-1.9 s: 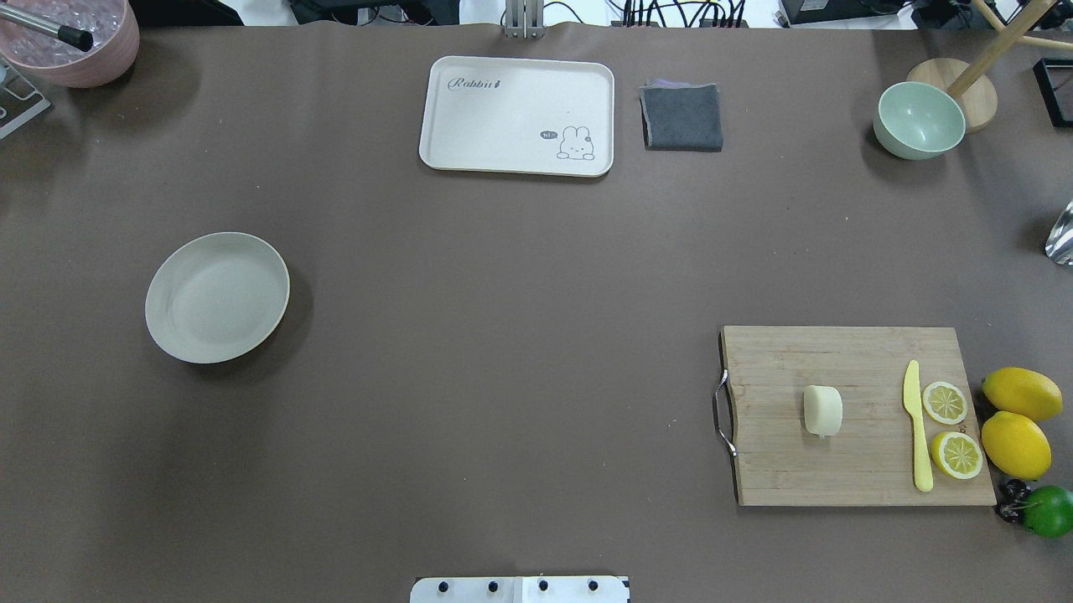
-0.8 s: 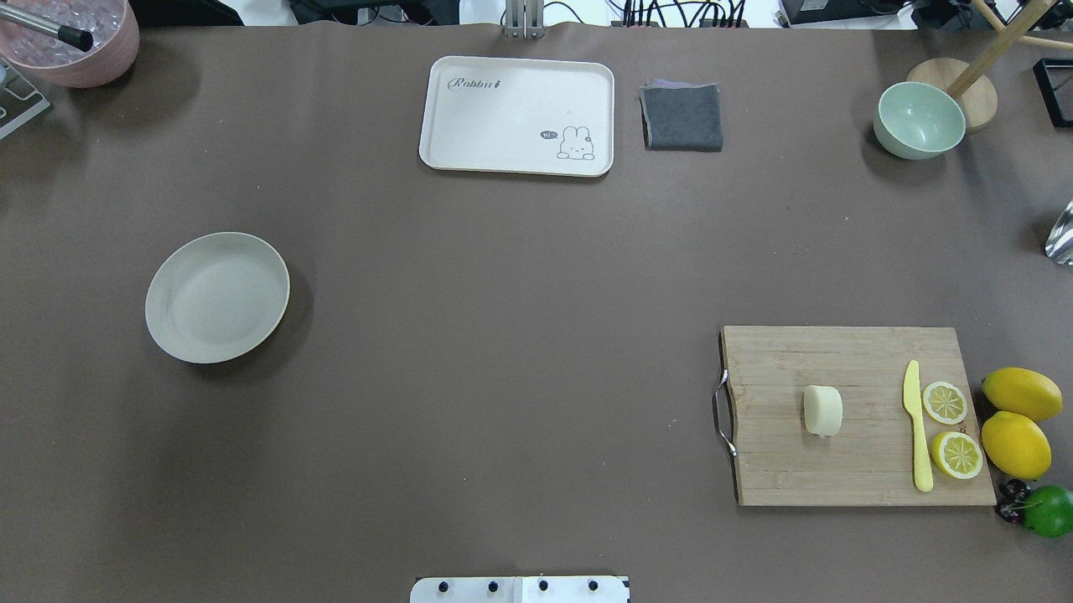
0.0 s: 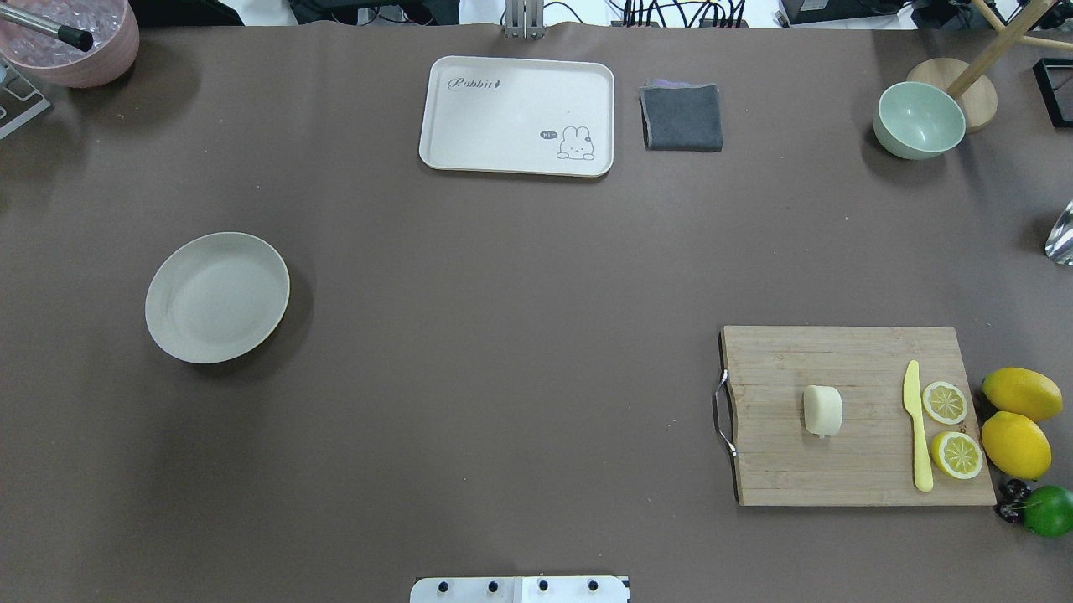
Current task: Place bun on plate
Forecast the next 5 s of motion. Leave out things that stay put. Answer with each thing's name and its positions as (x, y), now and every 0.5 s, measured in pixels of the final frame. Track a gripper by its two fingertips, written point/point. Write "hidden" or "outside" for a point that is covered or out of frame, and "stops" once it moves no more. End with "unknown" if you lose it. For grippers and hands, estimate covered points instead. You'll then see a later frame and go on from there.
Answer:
round cream plate: (218, 296) (218, 296) (218, 296) (218, 296) (218, 296) (218, 296) (235, 286) (276, 262) (354, 248) (487, 306) (514, 319)
robot's left gripper: outside outside outside/(20, 218) (50, 237)/(99, 249) (122, 276)/(167, 283) (146, 293)/(175, 297) (175, 289)/(177, 290) (232, 256)/(234, 256) (358, 273)/(360, 272) (436, 316)/(438, 315) (442, 316)/(462, 313)
robot's right gripper: outside outside outside (1034, 272)/outside (973, 274)/(1040, 275) (961, 276)/(1028, 276) (961, 276)/(1028, 276) (960, 275)/(1027, 276) (960, 275)/(1026, 275) (958, 274)/(1024, 274) (946, 273)/(1012, 276)

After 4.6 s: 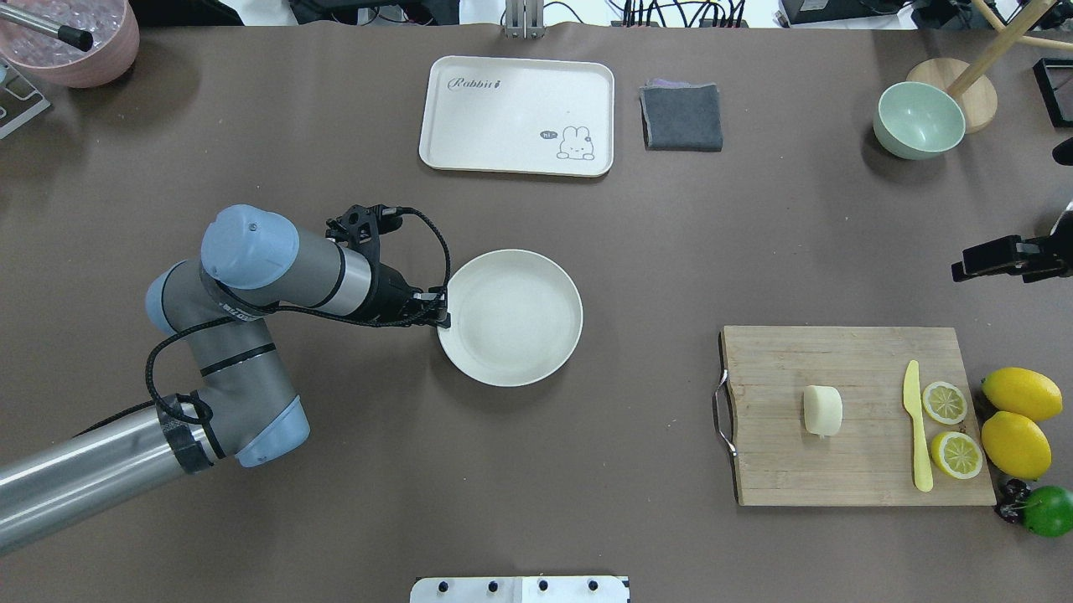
white steamed bun: (821, 410) (821, 410) (821, 410) (821, 410) (821, 410) (821, 410) (821, 410) (801, 400) (767, 383) (672, 353) (585, 332)
robot's left gripper: (443, 319)/(446, 319) (435, 310)/(460, 305) (300, 209)/(352, 198) (105, 130)/(163, 134) (23, 126)/(82, 133) outside outside outside stops
robot's right gripper: (958, 273)/(1024, 274) (938, 273)/(1004, 276) (846, 314)/(912, 323) (804, 366)/(870, 374) (799, 394)/(863, 399) (798, 401)/(861, 405) (796, 404)/(853, 407) (798, 405)/(827, 406) (775, 385)/(783, 386) (672, 350)/(679, 350) (546, 314)/(567, 318)

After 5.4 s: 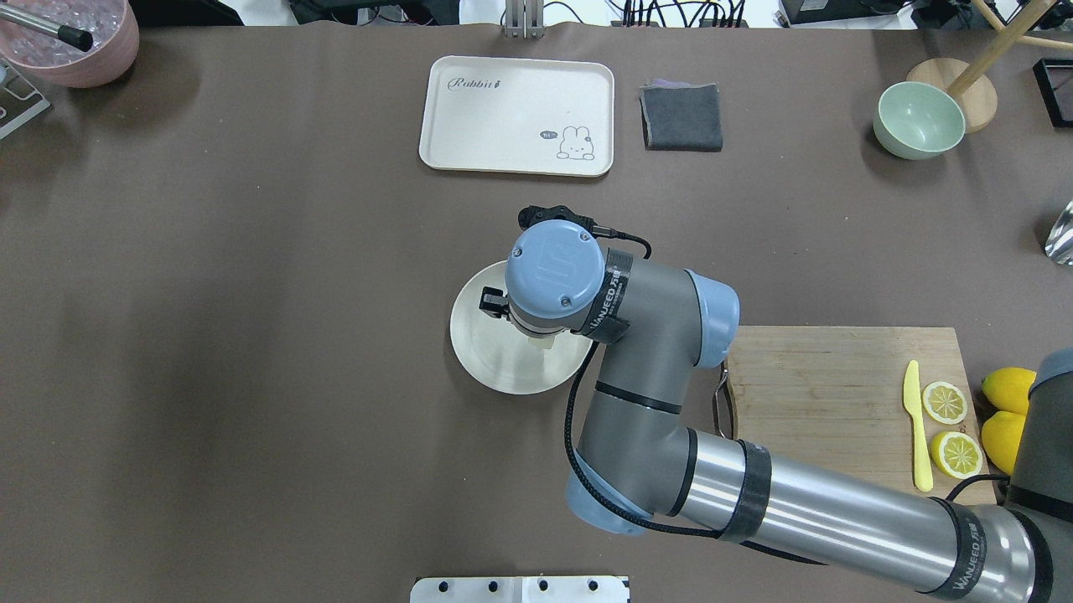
robot's right gripper: (505, 318)/(558, 330) (494, 313)/(557, 327) (518, 267)/(581, 283) (599, 214)/(667, 227) (751, 187)/(820, 190) (929, 184)/(1000, 183) outside outside outside outside outside

